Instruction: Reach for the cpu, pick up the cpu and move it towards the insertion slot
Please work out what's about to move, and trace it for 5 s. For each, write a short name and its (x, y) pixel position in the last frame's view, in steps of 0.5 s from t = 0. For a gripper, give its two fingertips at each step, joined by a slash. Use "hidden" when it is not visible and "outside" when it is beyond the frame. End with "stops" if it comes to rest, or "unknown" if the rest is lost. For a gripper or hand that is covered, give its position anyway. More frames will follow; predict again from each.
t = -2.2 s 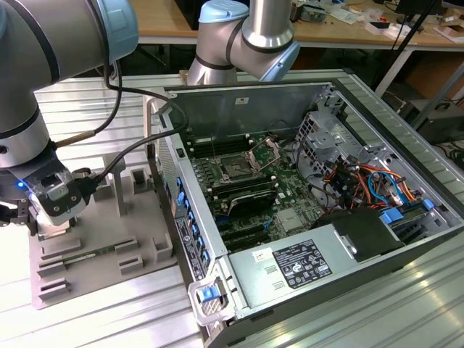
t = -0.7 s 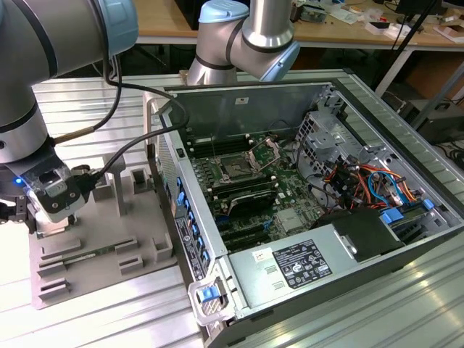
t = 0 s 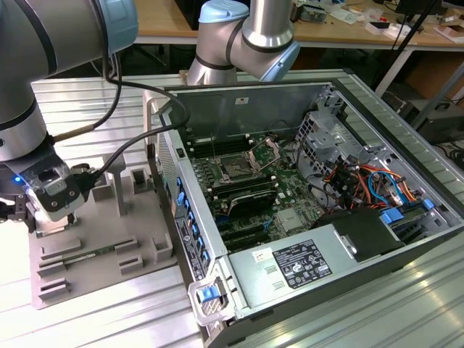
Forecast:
square silver CPU chip: (51, 220) (50, 219) (50, 219) (49, 218) (49, 217) (49, 216) (48, 215) (47, 214) (47, 212) stops
gripper: (71, 215)/(38, 224) (71, 215)/(38, 224) (70, 214)/(37, 223) (70, 213)/(37, 222) (70, 212)/(36, 221) (69, 211)/(35, 220) (69, 209)/(35, 219) (68, 208)/(34, 218) (68, 208)/(33, 217) stops

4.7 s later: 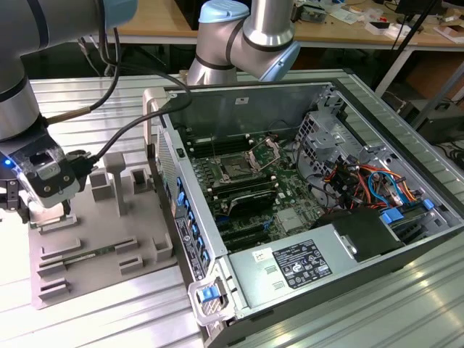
square silver CPU chip: (46, 210) (45, 209) (45, 208) (44, 207) (43, 206) (43, 205) (42, 204) (42, 203) (41, 201) stops
gripper: (67, 206)/(33, 215) (67, 205)/(32, 214) (66, 204)/(31, 213) (66, 203)/(31, 212) (65, 202)/(30, 211) (65, 201)/(29, 210) (65, 200)/(29, 209) (64, 198)/(28, 207) (64, 197)/(27, 206) stops

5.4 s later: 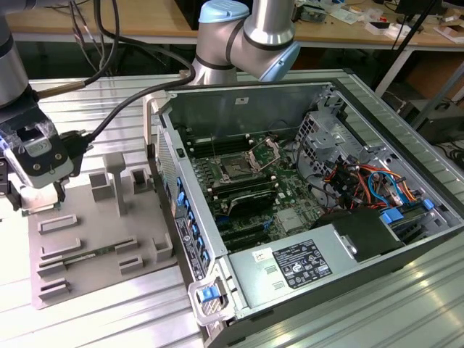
square silver CPU chip: (39, 197) (38, 196) (38, 195) (37, 194) (36, 193) (36, 191) (35, 190) (34, 189) stops
gripper: (62, 193)/(25, 202) (61, 191)/(24, 200) (61, 190)/(23, 199) (60, 189)/(23, 198) (60, 188)/(22, 197) (59, 187)/(21, 196) (59, 186)/(20, 195) (58, 184)/(20, 193) stops

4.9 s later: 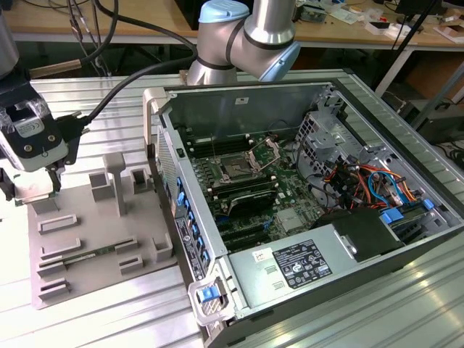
square silver CPU chip: (33, 186) (33, 186) (33, 185) (32, 182) (30, 180) (30, 179) (30, 179) (29, 177) (28, 175) (27, 173) (25, 171)
gripper: (58, 182)/(18, 191) (57, 182)/(18, 191) (57, 181)/(18, 190) (56, 178)/(16, 187) (55, 177)/(15, 186) (55, 176)/(15, 185) (55, 176)/(15, 185) (54, 174)/(14, 183) (53, 172)/(12, 180) (52, 169)/(11, 178) (52, 167)/(10, 176)

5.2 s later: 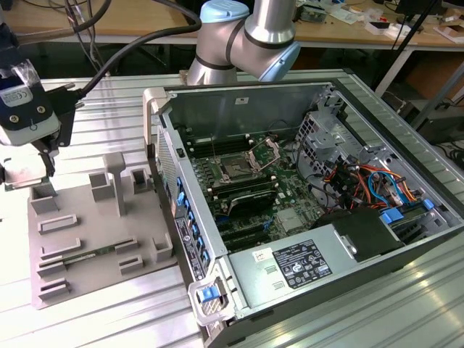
square silver CPU chip: (25, 170) (24, 168) (23, 167) (22, 167) (22, 166) (22, 165) (22, 164) (21, 163) stops
gripper: (51, 167)/(9, 175) (51, 166)/(9, 174) (50, 164)/(8, 173) (50, 163)/(7, 172) (50, 162)/(7, 171) (49, 162)/(6, 170) (49, 161)/(6, 170) stops

